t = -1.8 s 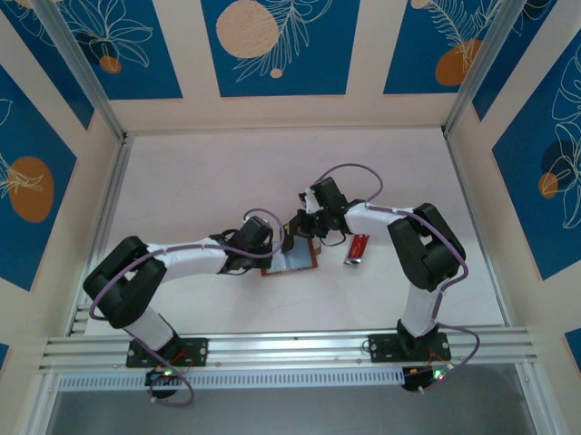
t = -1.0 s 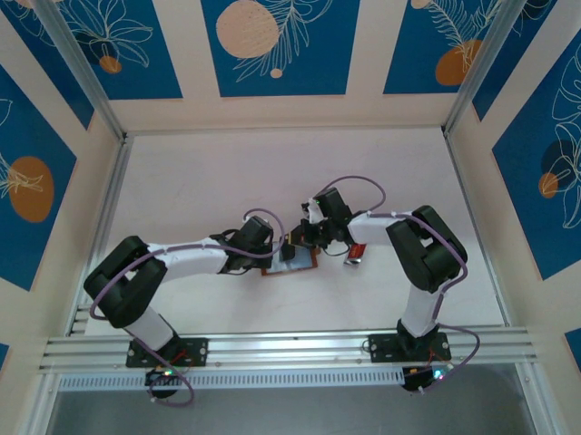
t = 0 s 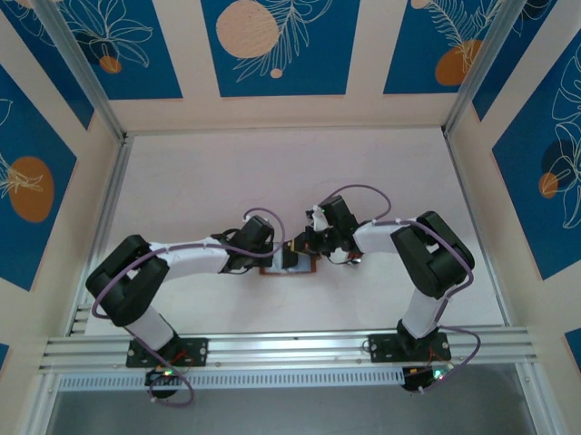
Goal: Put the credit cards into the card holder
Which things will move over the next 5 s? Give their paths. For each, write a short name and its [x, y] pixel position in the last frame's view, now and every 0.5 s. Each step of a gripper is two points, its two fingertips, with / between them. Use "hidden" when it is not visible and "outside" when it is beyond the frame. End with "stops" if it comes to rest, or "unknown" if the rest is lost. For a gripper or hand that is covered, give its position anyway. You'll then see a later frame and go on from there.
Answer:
black credit card: [290, 255] [289, 259] [287, 259] [283, 259] [279, 258] [279, 258] [279, 258] [277, 257] [273, 256] [271, 259] [269, 260]
robot's left gripper: [265, 255]/[266, 255] [266, 253]/[267, 253] [267, 253]/[268, 253] [266, 254]/[268, 254] [266, 253]/[268, 254] [267, 253]/[268, 253] [268, 253]/[269, 253] [268, 252]/[269, 252] [263, 250]/[264, 250] [252, 264]/[254, 264] [249, 268]/[251, 268]
robot's right gripper: [292, 249]/[292, 249] [291, 254]/[291, 254] [291, 251]/[291, 251] [286, 250]/[286, 250] [279, 252]/[288, 254] [292, 251]/[293, 251] [293, 258]/[293, 258] [288, 258]/[289, 258] [282, 257]/[283, 257] [282, 250]/[282, 250] [278, 253]/[278, 253]

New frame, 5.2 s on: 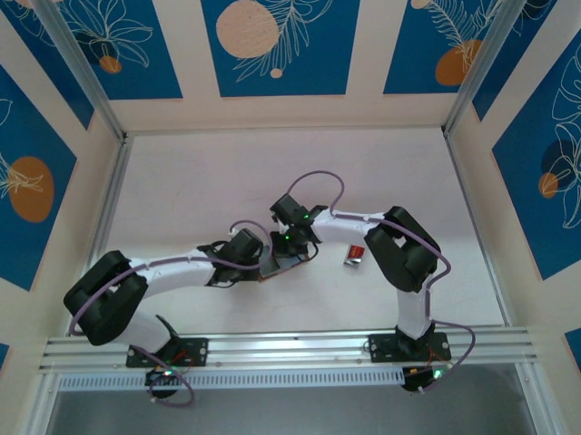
robot's left gripper: [249, 269]/[251, 269] [250, 269]/[252, 269] [250, 269]/[252, 269] [250, 269]/[252, 269] [251, 269]/[252, 269] [248, 269]/[256, 269] [259, 266]/[272, 269] [268, 265]/[282, 270] [267, 264]/[282, 268] [271, 265]/[276, 266] [276, 261]/[276, 261]
robot's right gripper: [275, 255]/[276, 255] [276, 256]/[276, 256] [284, 238]/[290, 236] [281, 247]/[288, 244] [270, 252]/[277, 252] [267, 254]/[274, 255] [266, 254]/[273, 255] [266, 254]/[273, 255] [266, 255]/[273, 256] [266, 255]/[273, 256] [273, 245]/[281, 245]

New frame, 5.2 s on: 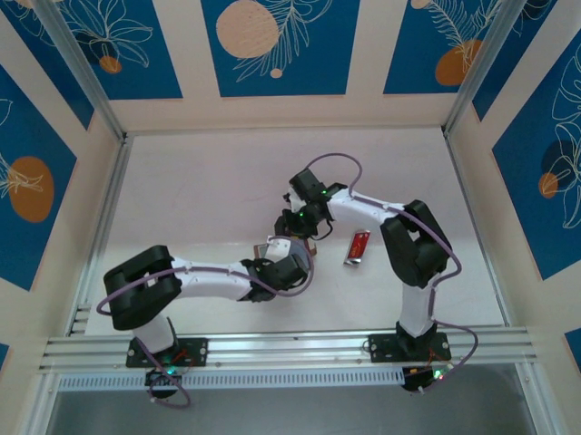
robot's left gripper: [276, 264]/[276, 264] [274, 266]/[274, 266] [270, 269]/[270, 269] [274, 267]/[274, 267] [270, 266]/[271, 267] [262, 266]/[264, 266] [260, 266]/[261, 266] [243, 265]/[252, 266] [229, 258]/[239, 257] [228, 253]/[238, 253] [247, 258]/[256, 259]
robot's right gripper: [278, 236]/[286, 237] [287, 242]/[289, 242] [285, 248]/[285, 248] [288, 245]/[289, 245] [285, 253]/[285, 253] [286, 248]/[289, 248] [286, 252]/[287, 252] [286, 257]/[287, 257] [286, 257]/[286, 257] [268, 248]/[269, 248] [261, 250]/[261, 250]

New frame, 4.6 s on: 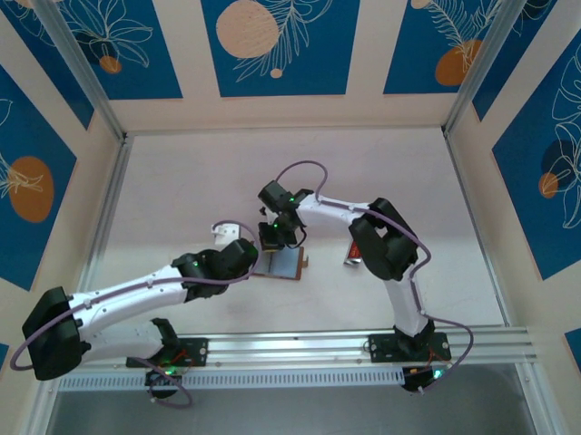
robot's left gripper: [229, 254]/[240, 254] [249, 258]/[256, 258] [253, 256]/[256, 257] stops
robot's right gripper: [265, 250]/[265, 250] [262, 250]/[262, 250] [265, 249]/[266, 249] [279, 259]/[279, 259] [289, 263]/[289, 263] [294, 258]/[294, 258] [311, 232]/[315, 233] [372, 240]/[377, 243] [369, 237]/[373, 240] [368, 238]/[370, 240] [366, 239]/[367, 240]

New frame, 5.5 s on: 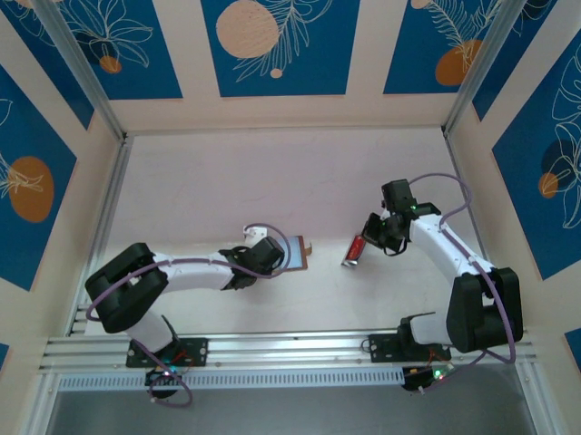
blue credit card: hidden hidden hidden [357, 247] [357, 247] [358, 246] [361, 246] [365, 246] [322, 240] [287, 237] [273, 241]
robot's left gripper: [257, 258]/[259, 258] [257, 258]/[259, 258] [257, 258]/[259, 258] [257, 258]/[259, 258] [257, 258]/[259, 258] [257, 258]/[259, 258] [257, 257]/[259, 257] [258, 257]/[259, 257] [254, 259]/[255, 260] [248, 263]/[249, 263] [247, 264]/[249, 264]
robot's right gripper: [368, 239]/[368, 239] [370, 239]/[370, 239] [365, 238]/[366, 238] [360, 234]/[361, 234] [361, 234]/[363, 235] [362, 236]/[364, 237] [365, 236]/[366, 236] [373, 233]/[373, 234] [334, 223]/[334, 223] [288, 229]/[288, 229] [274, 231]/[274, 231]

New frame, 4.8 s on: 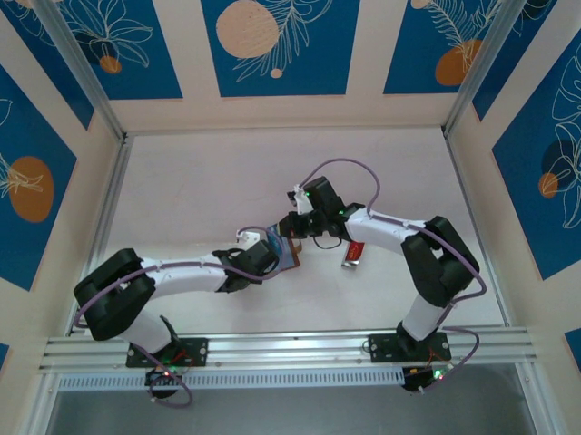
blue credit card: [275, 240] [270, 243] [270, 246] [271, 250] [271, 254] [271, 256] [270, 257] [268, 259] [266, 260] [265, 262] [263, 264]
robot's right gripper: [279, 231]/[279, 231] [272, 233]/[272, 233] [272, 234]/[272, 234] [274, 242]/[274, 242] [273, 247]/[273, 247] [275, 250]/[275, 250] [271, 249]/[271, 249] [267, 252]/[267, 252] [262, 255]/[262, 255] [264, 259]/[269, 259] [272, 267]/[272, 267]

